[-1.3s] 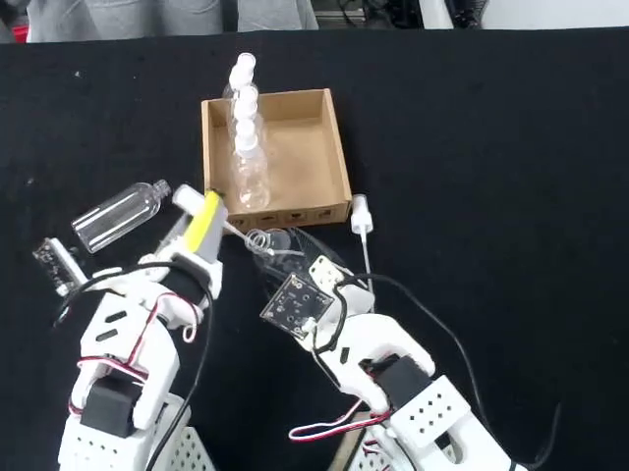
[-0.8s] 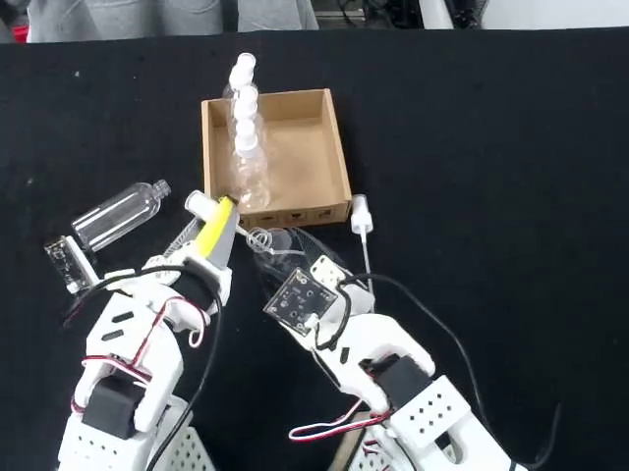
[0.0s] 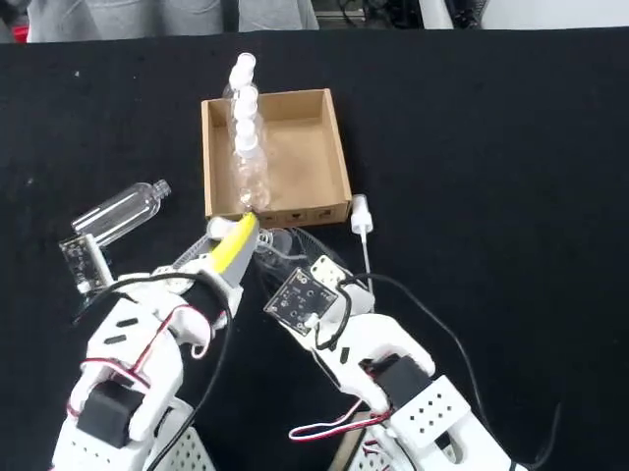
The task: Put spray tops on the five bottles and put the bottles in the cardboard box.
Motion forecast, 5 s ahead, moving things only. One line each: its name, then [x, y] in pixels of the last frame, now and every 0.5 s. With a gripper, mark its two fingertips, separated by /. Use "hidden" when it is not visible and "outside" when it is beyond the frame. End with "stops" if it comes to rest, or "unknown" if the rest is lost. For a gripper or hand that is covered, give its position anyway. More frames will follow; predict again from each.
clear plastic bottle: [280, 255] [280, 254] [281, 252] [281, 251] [281, 251] [286, 252] [287, 252] [288, 252] [289, 251] [294, 248] [308, 239]
white spray top: [234, 233] [238, 229] [243, 226] [247, 223] [247, 223] [262, 227] [271, 240] [274, 243] [275, 242] [281, 238] [300, 227]
left gripper: [252, 213]/[216, 230] [224, 201]/[192, 221] [197, 189]/[168, 212] [178, 183]/[150, 210] [202, 202]/[167, 230] [240, 215]/[200, 233] [249, 220]/[208, 235] [201, 207]/[161, 226] [164, 214]/[125, 236] [151, 237]/[120, 252] [142, 249]/[123, 256]
right gripper: [257, 257]/[294, 228] [256, 257]/[293, 225] [256, 257]/[292, 222] [255, 257]/[292, 220] [255, 257]/[292, 220] [257, 256]/[293, 220] [256, 256]/[292, 220] [257, 256]/[294, 220] [258, 256]/[295, 220] [265, 252]/[303, 216] [283, 244]/[321, 211]

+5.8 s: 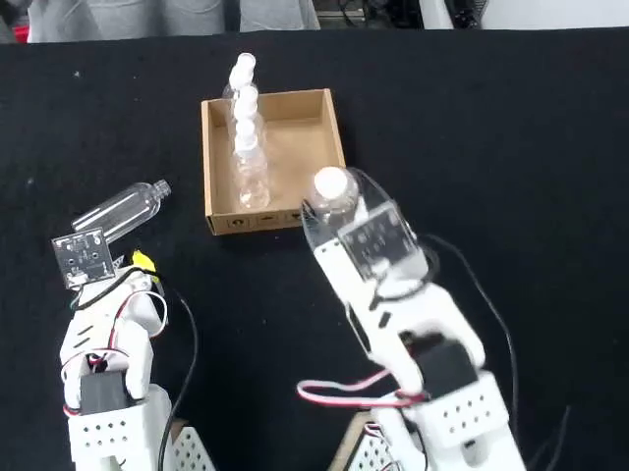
clear plastic bottle: [332, 206] [311, 160] [294, 128] [293, 122] [292, 116] [292, 114] [291, 115] [291, 119] [289, 127] stops
white spray top: [331, 184] [308, 132] [294, 98] [296, 89] [298, 79] [307, 71] [325, 64] [340, 61] [341, 72] hidden hidden
clear bottle with spray top: [248, 132] [248, 132] [248, 132] [248, 132] [248, 132] [247, 132] [246, 132] [243, 134] [234, 138] stops
right gripper: [303, 201]/[349, 168] [287, 165]/[328, 139] [274, 133]/[311, 113] [275, 125]/[310, 109] [276, 116]/[310, 106] [277, 111]/[310, 106] [277, 110]/[310, 110] [279, 110]/[310, 113] [282, 114]/[314, 117] [283, 112]/[318, 125] [270, 117]/[307, 130]

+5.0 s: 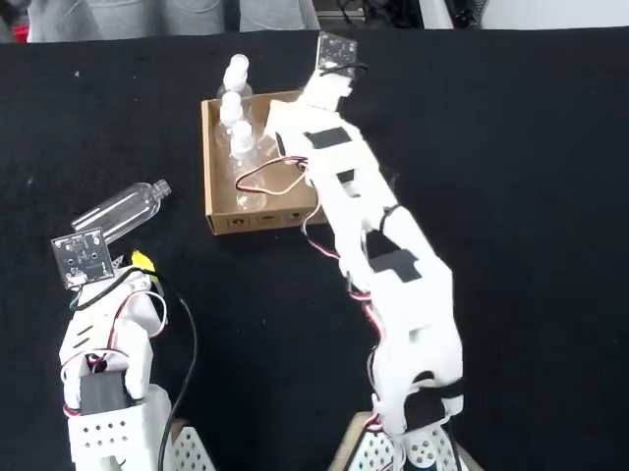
clear plastic bottle: [288, 127] [287, 125] [286, 124] [286, 123] [299, 119] [318, 124] [336, 144] [354, 165] [363, 191] [368, 219] [372, 247]
white spray top: hidden hidden hidden [323, 73] [332, 65] [352, 68] [362, 87] [372, 106] [368, 129] [355, 154] [342, 178]
right gripper: [270, 117]/[307, 130] [269, 115]/[305, 130] [271, 115]/[304, 130] [272, 116]/[303, 131] [282, 114]/[315, 128] [298, 121]/[335, 132] [317, 138]/[354, 149] [336, 156]/[374, 166] [346, 182]/[384, 187] [349, 214]/[388, 211] [353, 245]/[392, 236]

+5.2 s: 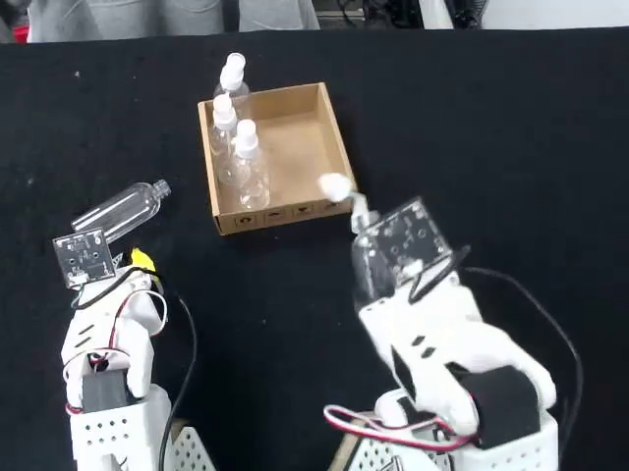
clear plastic bottle: [374, 258] [344, 287] [314, 306] [289, 300] [273, 308] [277, 310] [282, 313] [286, 315] [288, 318] [288, 320] [283, 321]
white spray top: [337, 188] [291, 220] [245, 247] [230, 253] [211, 264] [214, 266] [216, 267] [218, 269] [217, 271] [216, 272] [211, 270]
left gripper: [136, 247]/[122, 253] [126, 249]/[112, 256] [112, 252]/[99, 265] [119, 254]/[100, 267] [119, 254]/[100, 267] [119, 254]/[100, 267] [119, 254]/[100, 267] [119, 254]/[100, 267] [119, 254]/[100, 267] [118, 254]/[99, 267] [125, 249]/[102, 261]
right gripper: [354, 258]/[393, 245] [328, 310]/[364, 275] [311, 343]/[337, 293] [282, 334]/[310, 289] [270, 335]/[292, 294] [272, 334]/[295, 297] [274, 334]/[297, 299] [275, 334]/[300, 301] [276, 336]/[301, 303] [275, 337]/[301, 303] [271, 338]/[297, 305]

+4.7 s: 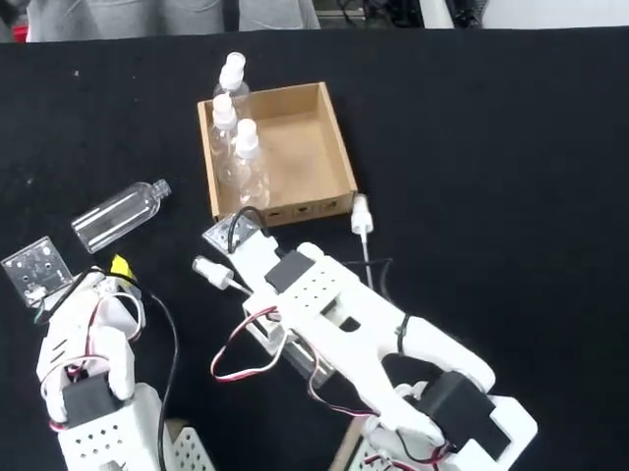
clear plastic bottle: [287, 320] [280, 322] [273, 324] [272, 325] [273, 326] [273, 326] [273, 326] [273, 326] [271, 323] [266, 319] [262, 315]
white spray top: [215, 273] [208, 267] [200, 262] [199, 261] [199, 262] [199, 263] [201, 264] [201, 267] [196, 262] [188, 251] [180, 241]
left gripper: [117, 254]/[98, 267] [130, 245]/[105, 257] [143, 235]/[111, 247] [160, 232]/[130, 249] [181, 236]/[152, 259] [191, 240]/[163, 267] [201, 240]/[174, 271] [206, 248]/[183, 271] [201, 246]/[183, 262] [193, 233]/[176, 250] [184, 220]/[169, 238]
right gripper: [274, 337]/[300, 303] [268, 340]/[295, 306] [263, 343]/[291, 309] [262, 344]/[291, 310] [263, 344]/[292, 311] [263, 344]/[292, 311] [263, 344]/[292, 311] [263, 344]/[292, 311] [259, 340]/[289, 308] [253, 334]/[283, 304] [246, 327]/[277, 299]

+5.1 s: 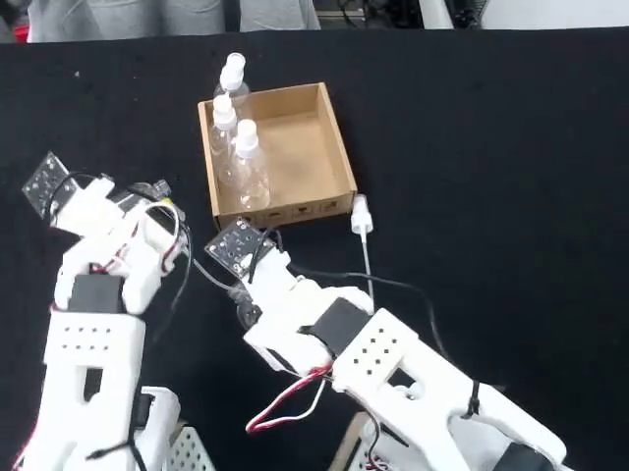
clear plastic bottle: [261, 314] [253, 302] [245, 290] [243, 288] [243, 288] [243, 286] [244, 282] [267, 265] [272, 261] [258, 273] [255, 277]
white spray top: [179, 238] [178, 226] [177, 214] [186, 214] [198, 221] [206, 229] [207, 232] [235, 208] [239, 203] [215, 222] [211, 228]
left gripper: [183, 218]/[168, 235] [180, 203]/[165, 220] [178, 188]/[162, 205] [189, 191]/[170, 207] [210, 197]/[183, 213] [217, 189]/[177, 212] [163, 170]/[138, 200] [149, 178]/[124, 213] [167, 181]/[135, 215] [188, 176]/[148, 209] [219, 183]/[174, 201]
right gripper: [245, 326]/[276, 298] [239, 320]/[270, 288] [233, 315]/[264, 278] [232, 315]/[263, 277] [231, 314]/[263, 277] [229, 310]/[262, 274] [227, 302]/[262, 264] [244, 277]/[286, 237] [245, 270]/[290, 228] [227, 286]/[268, 238] [224, 288]/[264, 242]

